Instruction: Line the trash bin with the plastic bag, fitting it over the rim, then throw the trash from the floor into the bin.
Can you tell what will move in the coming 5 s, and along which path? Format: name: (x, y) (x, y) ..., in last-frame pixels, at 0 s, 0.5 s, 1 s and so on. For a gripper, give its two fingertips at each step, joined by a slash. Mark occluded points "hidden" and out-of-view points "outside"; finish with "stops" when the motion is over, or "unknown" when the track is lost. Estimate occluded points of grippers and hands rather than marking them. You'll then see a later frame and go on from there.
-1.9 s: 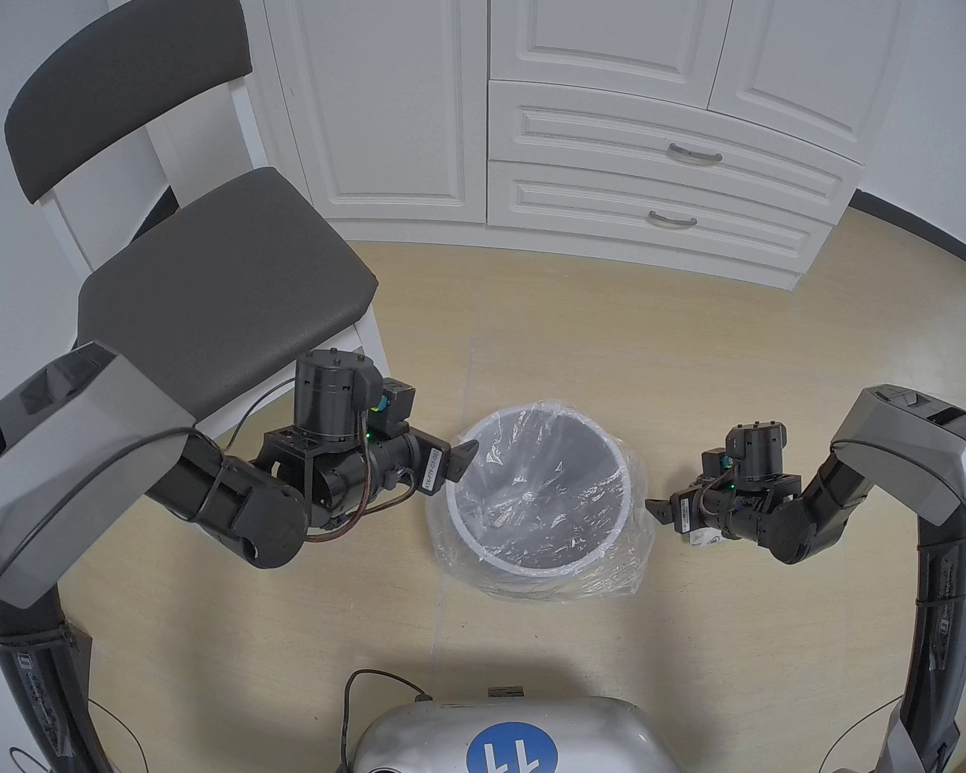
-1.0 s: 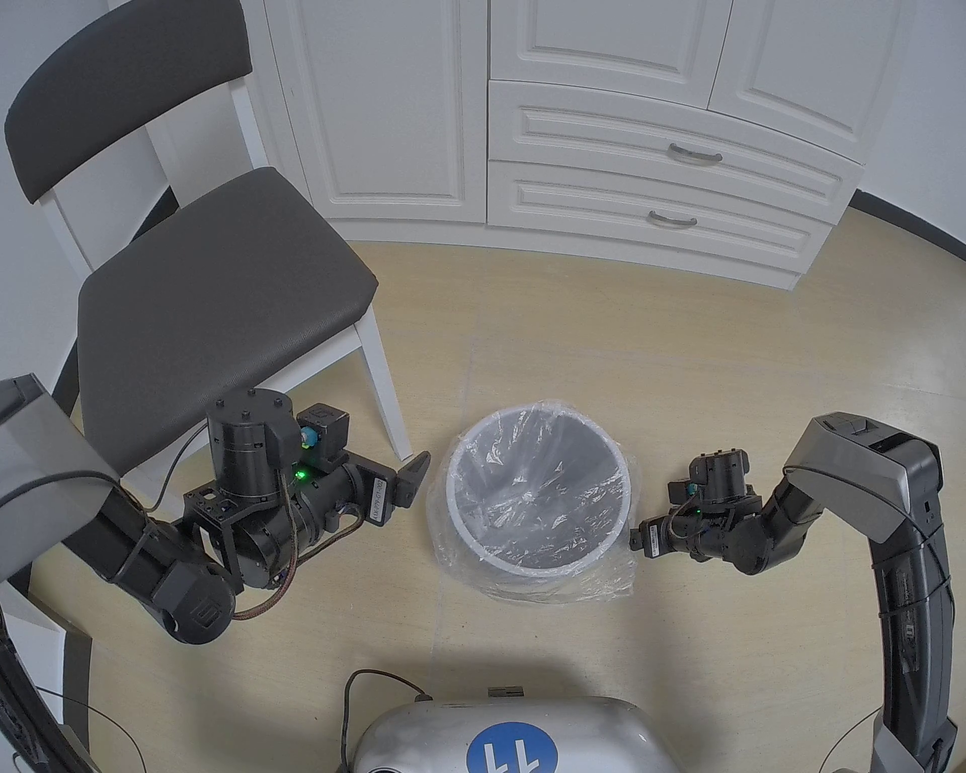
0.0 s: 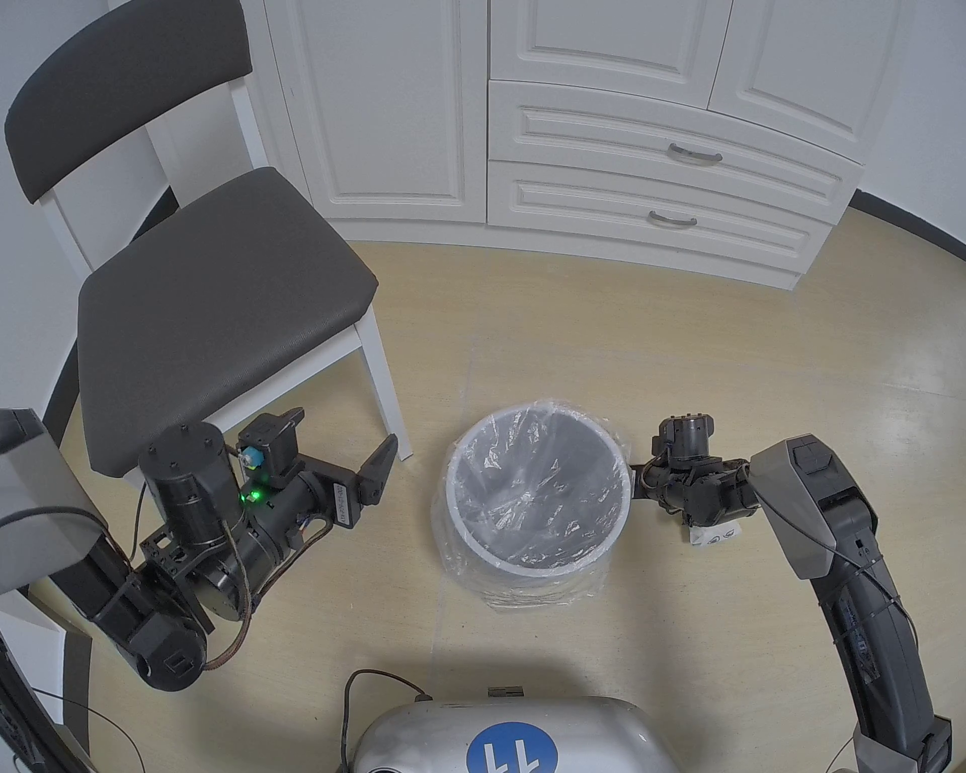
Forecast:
round white trash bin: (537, 495) (520, 499) (500, 503) stops
clear plastic bag: (533, 504) (517, 506) (498, 507) stops
robot's left gripper: (300, 416)/(389, 441) (273, 453)/(359, 475) (265, 449)/(351, 469) (265, 447)/(351, 467) (255, 442)/(340, 461) (239, 429)/(322, 447) (234, 426)/(316, 443) stops
robot's right gripper: (606, 475)/(655, 474) (569, 451)/(616, 465) (581, 428)/(630, 439) (612, 439)/(666, 442) (629, 420)/(689, 410) (557, 434)/(625, 390) (511, 508)/(560, 443) (488, 520)/(530, 456) (507, 533)/(542, 469) (552, 539)/(583, 468) (547, 519)/(583, 446)

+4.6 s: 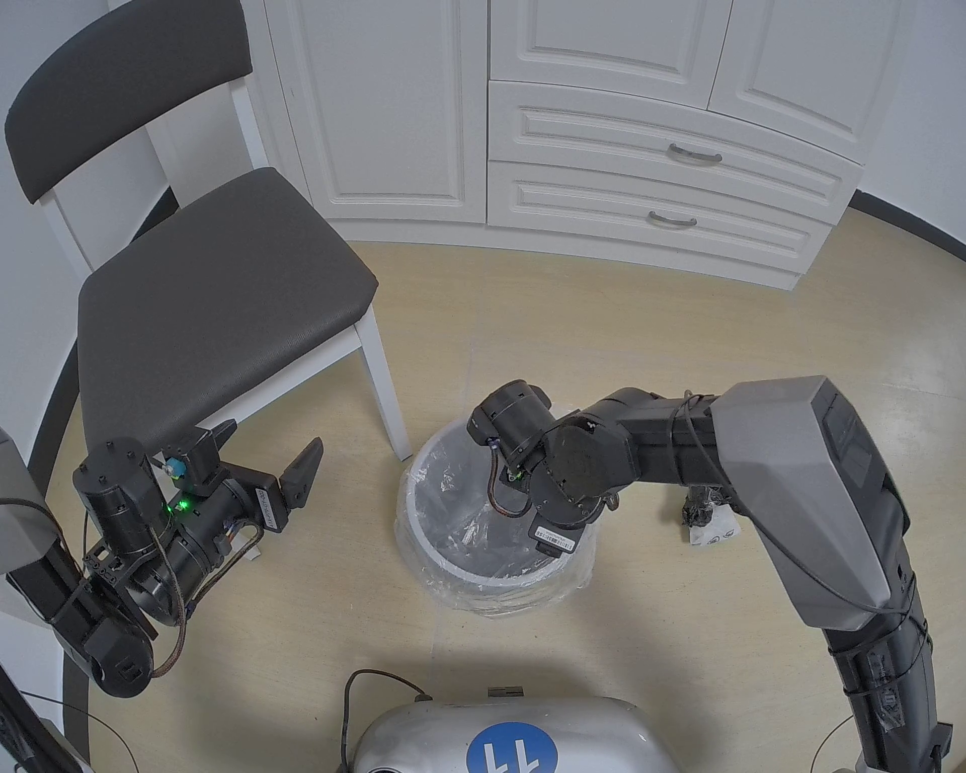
robot's right gripper: (558, 536)/(590, 464) (532, 511)/(570, 440) (511, 527)/(547, 465) (554, 535)/(577, 465) (565, 506)/(591, 433) (583, 500)/(616, 426) (604, 512)/(637, 443) (600, 525)/(636, 464) (601, 533)/(638, 474) (606, 501)/(645, 438) (552, 494)/(594, 421)

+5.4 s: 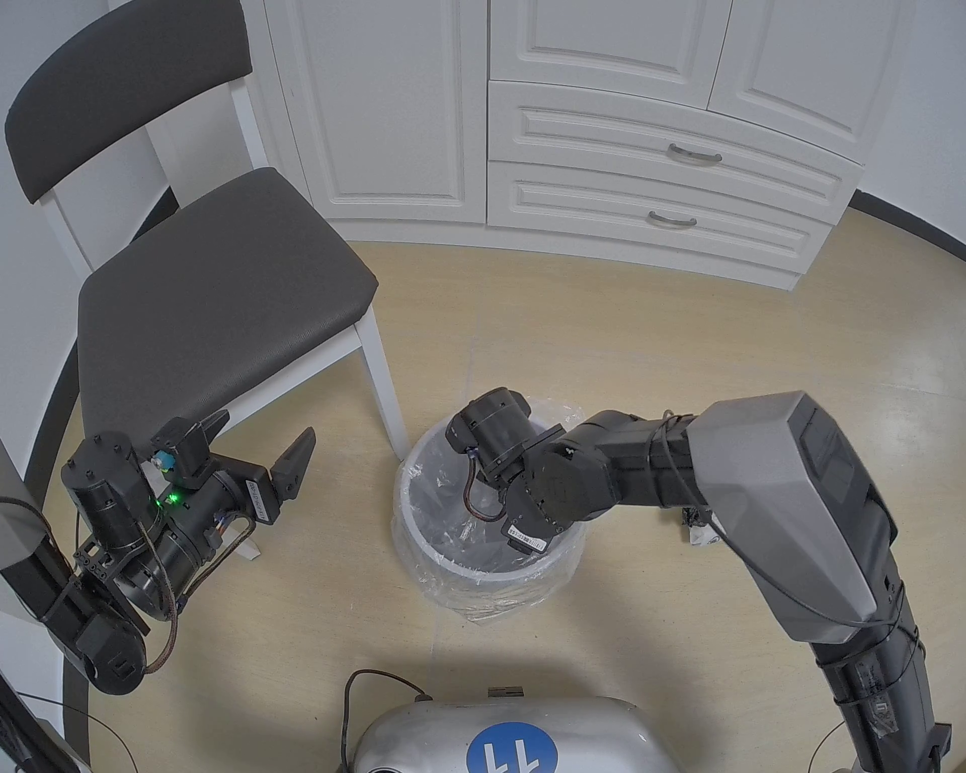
round white trash bin: (492, 498) (495, 507) (493, 506) (487, 503) (478, 498) stops
clear plastic bag: (491, 507) (494, 513) (491, 513) (486, 511) (477, 506) stops
robot's left gripper: (226, 418)/(307, 434) (223, 415)/(305, 431) (220, 412)/(302, 427) (220, 412)/(301, 427) (221, 413)/(303, 428) (229, 421)/(311, 438) (259, 449)/(342, 472) (279, 492)/(356, 517) (288, 488)/(355, 495) (316, 482)/(374, 479) (346, 502)/(401, 502)
robot's right gripper: (529, 529)/(566, 459) (552, 556)/(584, 486) (575, 539)/(611, 467) (592, 522)/(632, 457) (579, 529)/(626, 477) (600, 541)/(652, 492) (614, 510)/(683, 475) (658, 459)/(733, 433) (665, 420)/(741, 400) (674, 405)/(749, 388) (682, 406)/(753, 391)

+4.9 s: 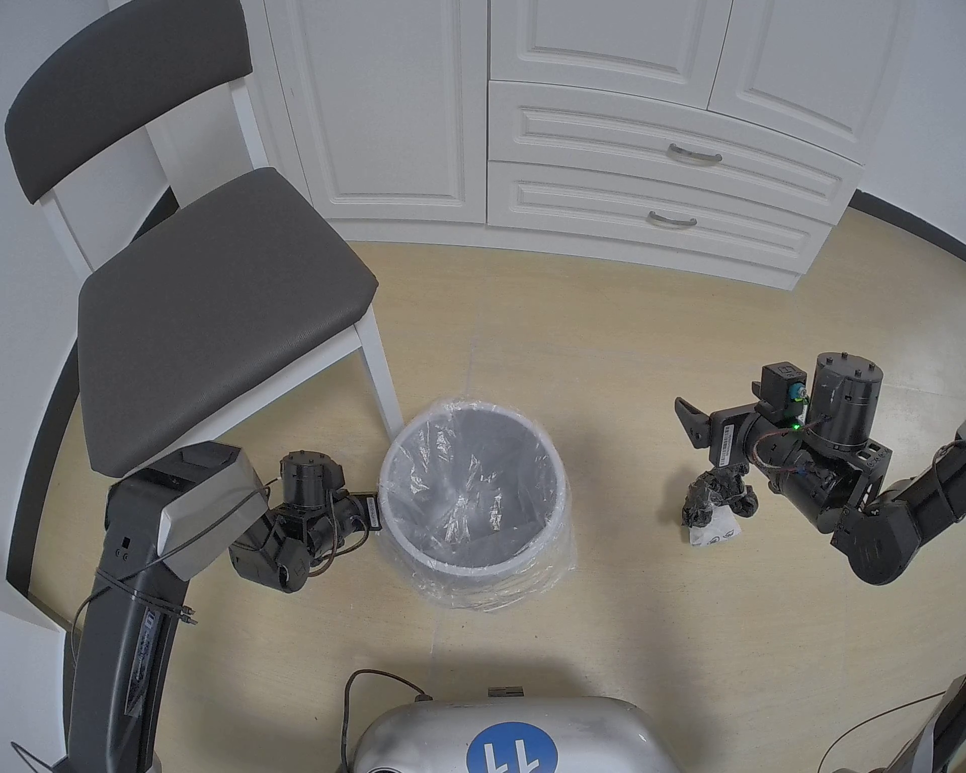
robot's left gripper: (343, 496)/(398, 495) (337, 500)/(392, 504) (307, 521)/(367, 530) (253, 538)/(323, 557) (221, 506)/(294, 528) (206, 491)/(281, 518) (199, 485)/(274, 511) (194, 479)/(269, 505) (191, 474)/(266, 500) stops
robot's right gripper: (682, 402)/(754, 387) (675, 431)/(743, 415) (668, 453)/(735, 432) (640, 498)/(711, 463) (565, 526)/(641, 481) (504, 526)/(577, 484) (526, 539)/(593, 500) (566, 544)/(633, 501) (566, 534)/(635, 492) (576, 518)/(646, 478) (567, 529)/(634, 493)

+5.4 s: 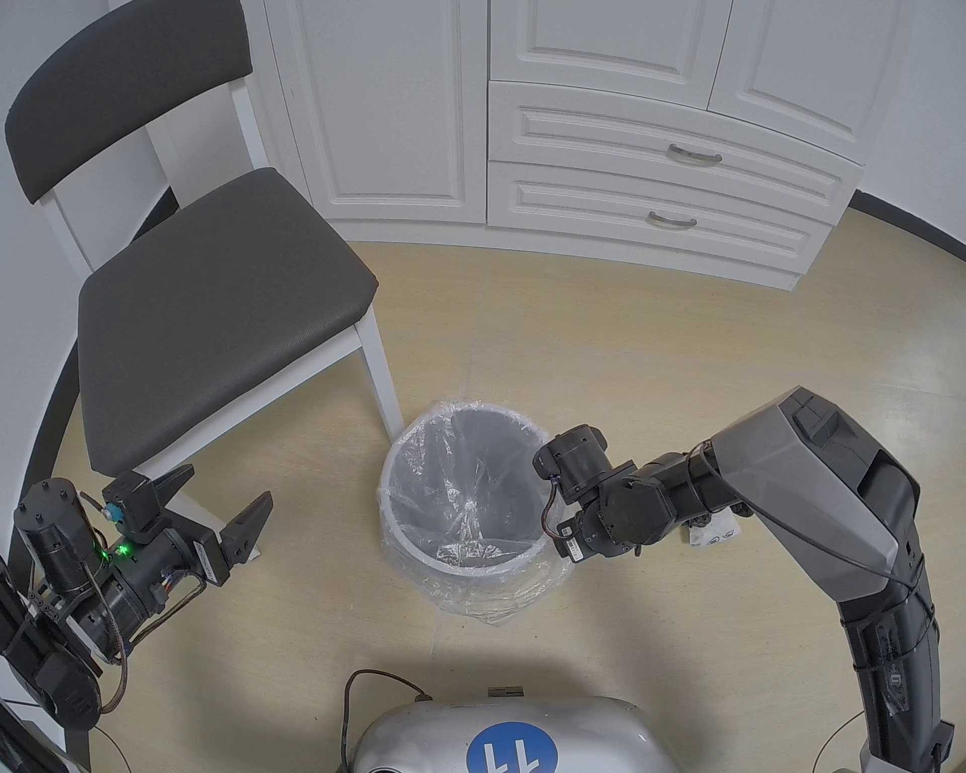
robot's left gripper: (191, 472)/(266, 498) (193, 476)/(268, 501) (195, 478)/(270, 505) (195, 478)/(270, 504) (196, 479)/(270, 504) (195, 478)/(269, 504) (191, 474)/(266, 499) (190, 477)/(266, 503) (188, 478)/(263, 507) (162, 459)/(236, 485) (125, 432)/(200, 455)
robot's right gripper: (574, 538)/(638, 507) (564, 542)/(628, 513) (572, 529)/(645, 493) (461, 480)/(540, 448) (451, 520)/(518, 489) (472, 550)/(538, 511) (465, 551)/(536, 508) (501, 542)/(584, 505) (635, 428)/(719, 416) (770, 428)/(844, 393) (811, 426)/(877, 408)

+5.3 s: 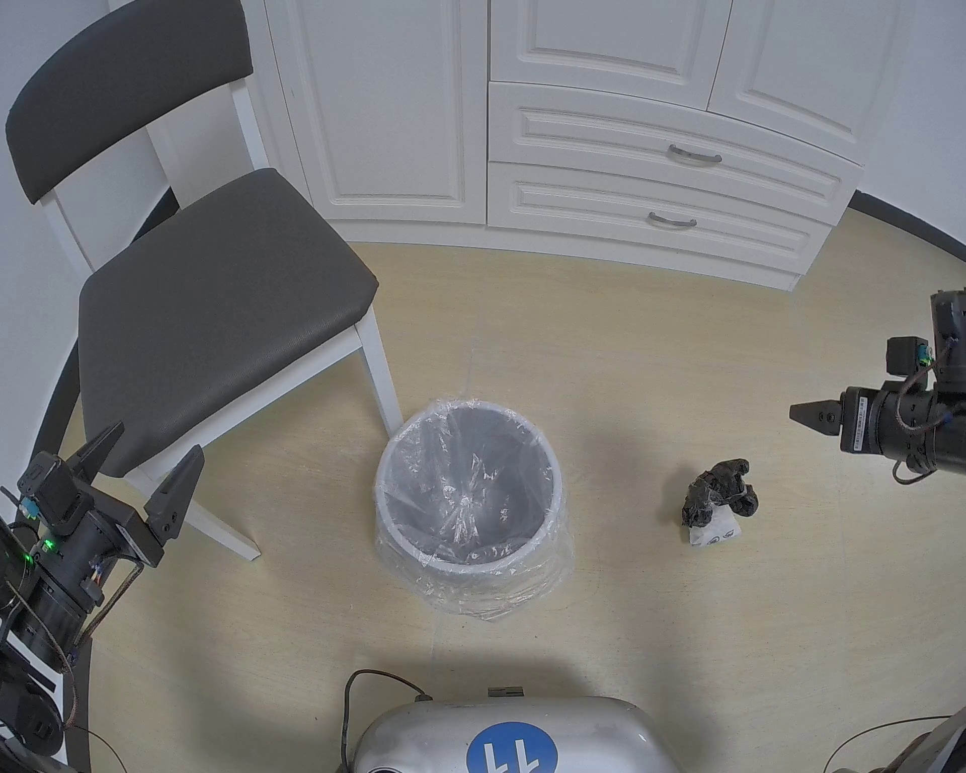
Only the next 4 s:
crumpled black and white trash: (719, 501) (719, 501) (719, 501) (719, 501) (718, 501) (722, 503) (726, 477) (722, 428) (719, 380)
robot's left gripper: (120, 429)/(196, 452) (121, 431)/(197, 455) (121, 432)/(198, 456) (128, 442)/(204, 468) stops
robot's right gripper: (797, 412)/(857, 417) (766, 438)/(823, 444) (740, 464)/(792, 473) (717, 469)/(761, 487) (708, 480)/(749, 501) (717, 491)/(736, 500) (742, 490)/(746, 491) (787, 417)/(791, 416) (747, 370)/(751, 369)

